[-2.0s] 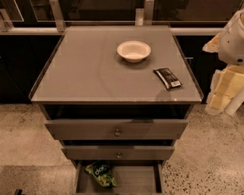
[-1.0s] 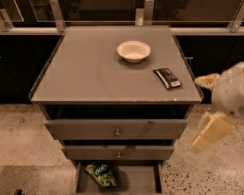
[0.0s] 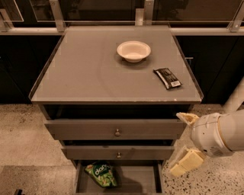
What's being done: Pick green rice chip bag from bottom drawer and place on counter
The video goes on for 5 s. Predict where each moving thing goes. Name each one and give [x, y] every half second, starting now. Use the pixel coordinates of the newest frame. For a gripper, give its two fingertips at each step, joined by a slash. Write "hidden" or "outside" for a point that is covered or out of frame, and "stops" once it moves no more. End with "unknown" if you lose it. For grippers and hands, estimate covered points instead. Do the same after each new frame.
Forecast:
robot gripper: [177, 114]/[170, 173] [180, 134]/[163, 190] [180, 147]/[161, 193] [178, 156]/[162, 193] [168, 160]/[156, 193] [157, 164]/[149, 193] [154, 166]/[146, 193] [145, 167]/[139, 193] [143, 169]/[136, 193] [142, 168]/[133, 193] [140, 166]/[130, 193]

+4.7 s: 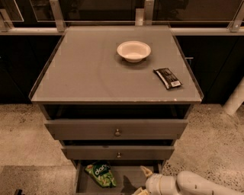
robot gripper: [141, 166]/[132, 193] [140, 166]/[129, 193] [136, 167]/[126, 193] [132, 170]/[123, 193] [128, 172]/[120, 193] [123, 170]/[114, 193] [119, 165]/[107, 193] [119, 165]/[106, 193] [117, 163]/[104, 192] [118, 160]/[103, 187] [118, 160]/[102, 186]

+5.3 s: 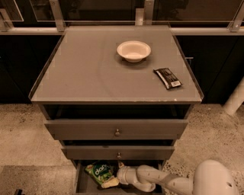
green rice chip bag: [101, 174] [101, 174] [101, 173] [100, 172] [102, 173] [106, 175] [112, 176] [113, 176] [112, 177] [112, 176] [113, 174]
robot gripper: [119, 161]/[102, 186] [117, 163]/[103, 184] [111, 168]/[104, 179] [110, 169]/[105, 176] [112, 170]/[108, 176] [115, 171]/[111, 178] [122, 173]/[117, 181] [123, 175]/[119, 183] [122, 177]/[119, 186] [122, 178]/[120, 188] [124, 178]/[122, 189]

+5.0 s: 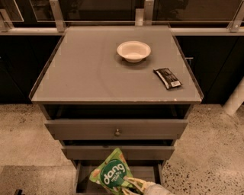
green rice chip bag: [113, 174] [117, 175] [115, 170] [104, 155] [97, 146] [93, 137] [88, 122] [82, 101] [83, 84] [84, 68] [87, 61]
robot gripper: [124, 178]/[122, 189] [128, 179]/[126, 190] [126, 174]/[124, 185] [116, 158]/[115, 171] [110, 148]/[110, 161] [105, 138]/[105, 150] [98, 121]/[100, 133] [93, 96]/[94, 108] [93, 77]/[94, 89] [93, 58]/[93, 69] [95, 51]/[94, 62]

